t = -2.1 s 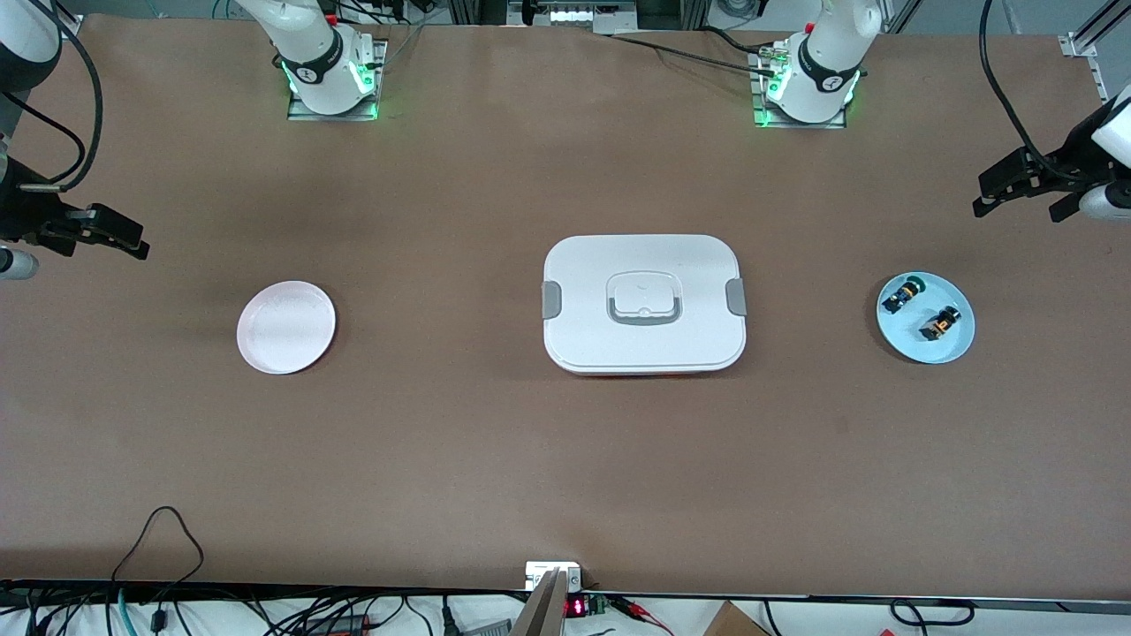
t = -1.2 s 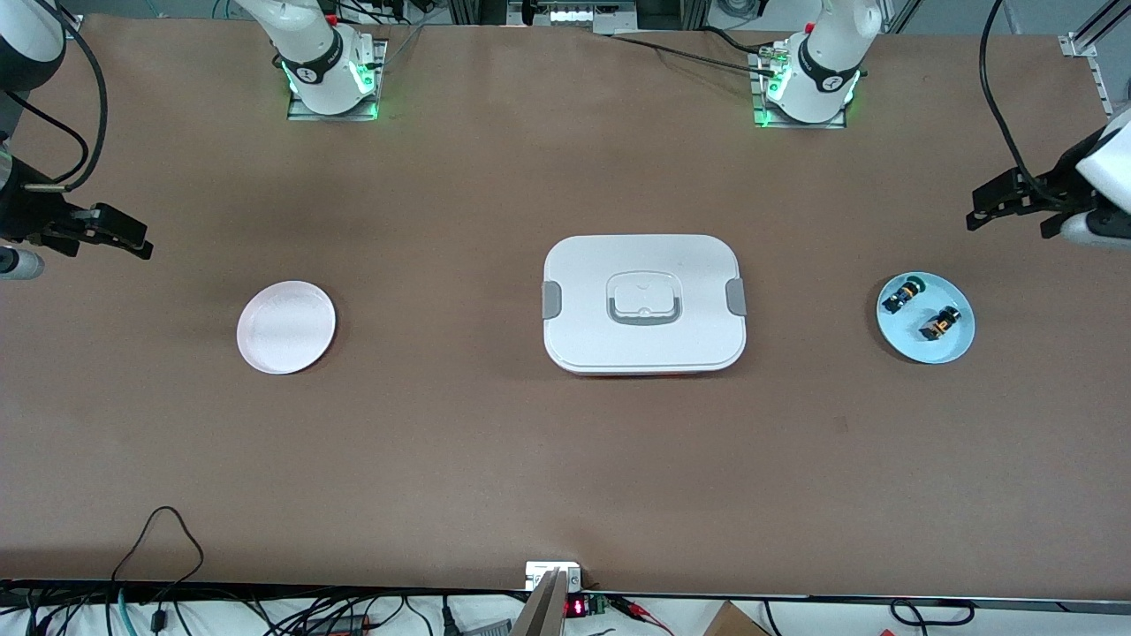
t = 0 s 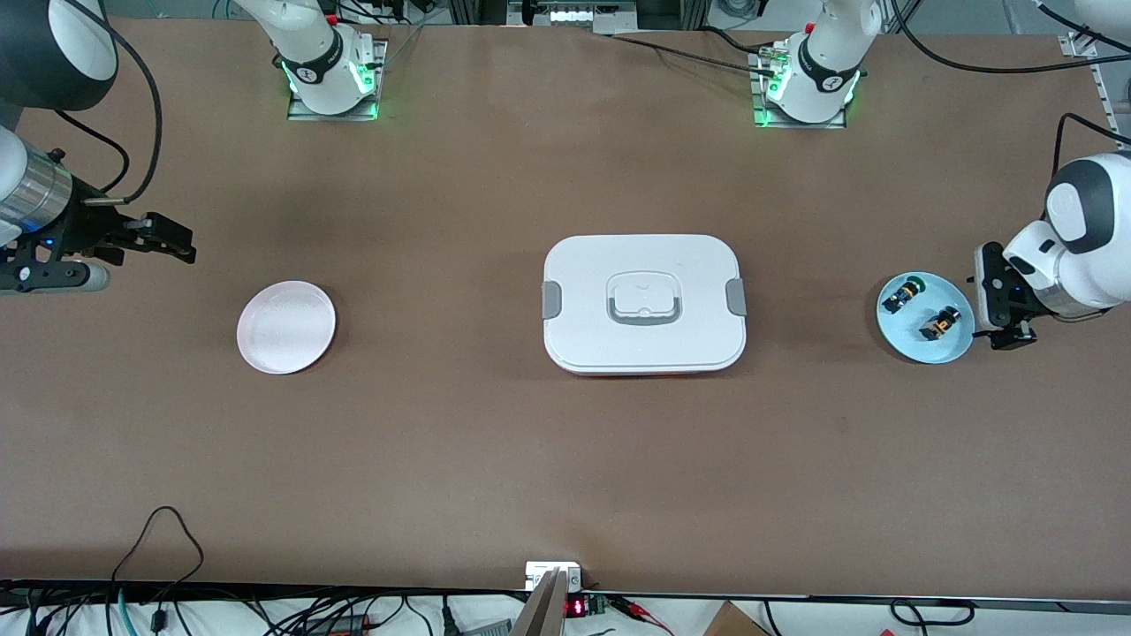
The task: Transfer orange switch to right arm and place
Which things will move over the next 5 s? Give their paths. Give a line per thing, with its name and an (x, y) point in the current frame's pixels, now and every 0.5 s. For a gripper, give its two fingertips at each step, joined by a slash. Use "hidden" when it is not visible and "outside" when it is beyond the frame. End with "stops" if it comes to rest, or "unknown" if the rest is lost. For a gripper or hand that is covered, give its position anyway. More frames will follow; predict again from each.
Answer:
orange and black switch: (940, 323) (940, 323) (940, 323) (940, 323) (940, 323) (940, 323) (940, 323) (940, 323) (932, 323) (890, 317) (824, 292)
robot's left gripper: (972, 283)/(977, 334) (989, 304)/(971, 346) (977, 317)/(953, 352) (966, 317)/(940, 350) (967, 316)/(941, 348) (961, 317)/(935, 349) (952, 314)/(926, 345) (945, 316)/(924, 341) (943, 320)/(928, 346) (879, 305)/(877, 337) (816, 275)/(820, 313)
robot's right gripper: (124, 259)/(191, 257) (123, 261)/(188, 260) (126, 260)/(191, 259) (169, 255)/(226, 252) (264, 255)/(296, 242) (358, 261)/(357, 239) (470, 256)/(465, 230) (567, 256)/(568, 233) (629, 269)/(641, 248) (645, 276)/(657, 256) (646, 278)/(656, 258)

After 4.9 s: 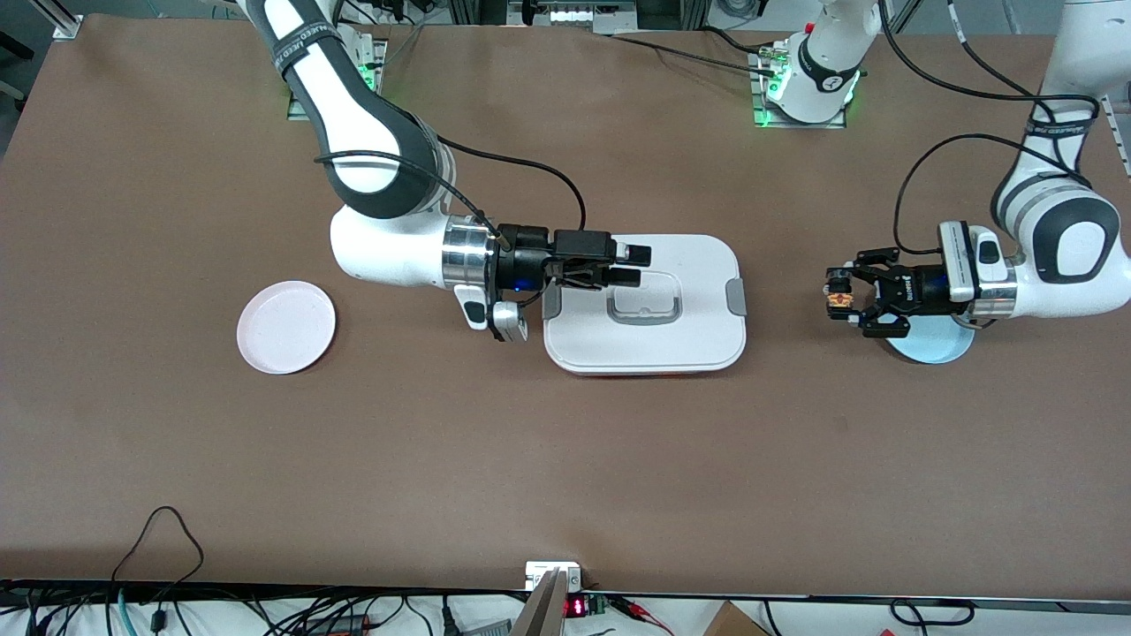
orange and black switch: (839, 293) (741, 284) (679, 275) (662, 274) (652, 277) (645, 276) (645, 276) (645, 276) (645, 276) (645, 274) (604, 298)
robot's left gripper: (825, 277)/(828, 313) (725, 256)/(728, 303) (660, 242)/(662, 295) (648, 242)/(651, 296) (637, 250)/(640, 304) (629, 245)/(633, 299) (629, 245)/(633, 299) (629, 246)/(633, 300) (629, 247)/(633, 300) (648, 242)/(654, 315) (812, 276)/(828, 344)
robot's right gripper: (645, 277)/(656, 257) (645, 282)/(653, 265) (643, 287)/(651, 271) (647, 285)/(657, 271) (656, 277)/(666, 263) (655, 278)/(665, 263) (643, 280)/(652, 263) (652, 275)/(657, 264) (654, 273)/(658, 265) (654, 274)/(658, 264) (621, 298)/(626, 286)

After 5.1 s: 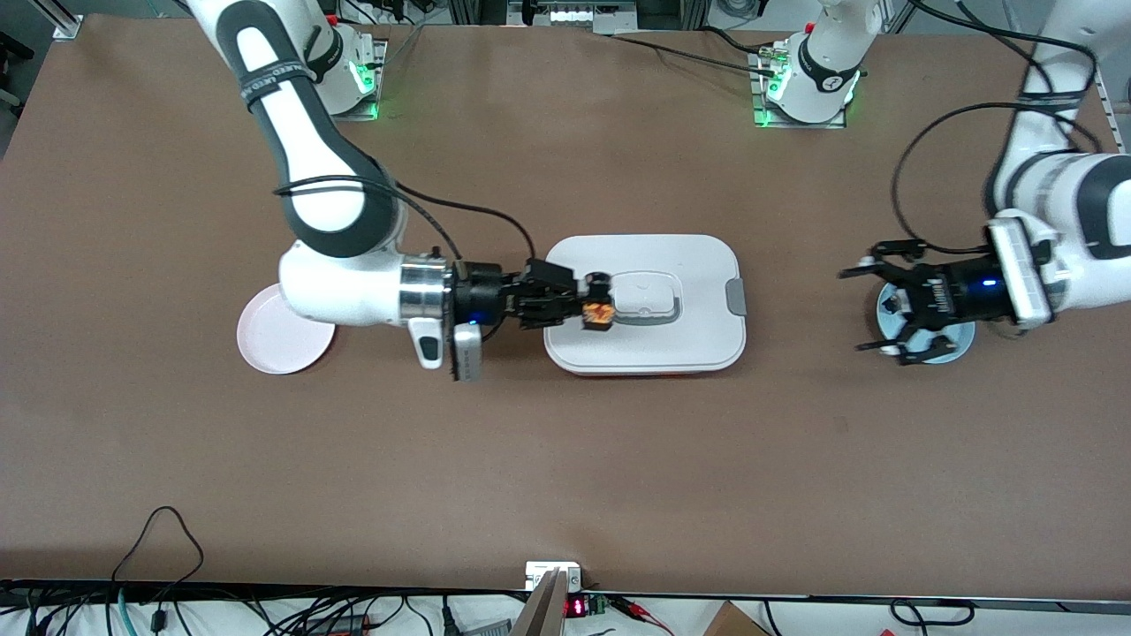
orange and black switch: (597, 302) (489, 309) (418, 311) (348, 314) (281, 316) (287, 318) stops
robot's left gripper: (840, 278)/(858, 345) (989, 263)/(1015, 324) (1109, 238)/outside (1107, 230)/outside (1028, 233)/(1103, 228) (991, 242)/(1056, 221) (984, 248)/(1048, 227) (990, 250)/(1053, 230) (993, 266)/(1055, 246) (1003, 266)/(1069, 249) (1001, 265)/(1068, 249)
robot's right gripper: (606, 306)/(612, 293) (491, 313)/(499, 299) (377, 309)/(387, 293) (295, 312)/(302, 294) (272, 321)/(276, 304) (280, 328)/(283, 311) (289, 327)/(290, 311) (272, 340)/(281, 300) (231, 338)/(260, 293) (219, 312)/(265, 282) (205, 248)/(258, 238)

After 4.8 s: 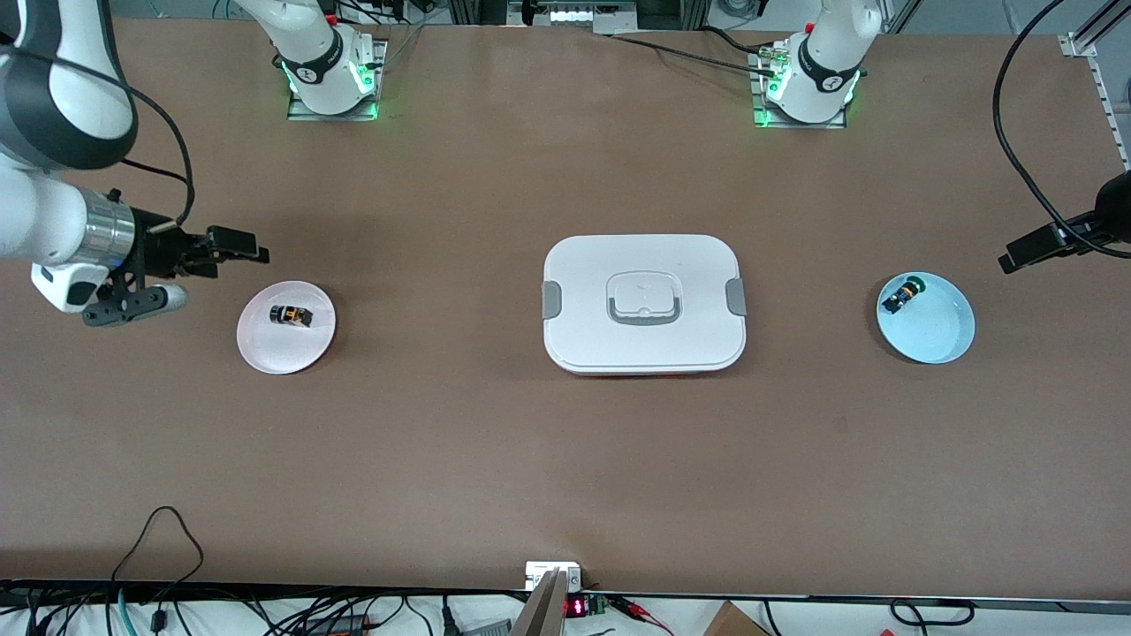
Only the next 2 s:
robot's right gripper: (218, 269)/(266, 256) (115, 229)/(188, 226) (61, 234)/(131, 241) (82, 230)/(149, 235) (83, 205)/(150, 210)

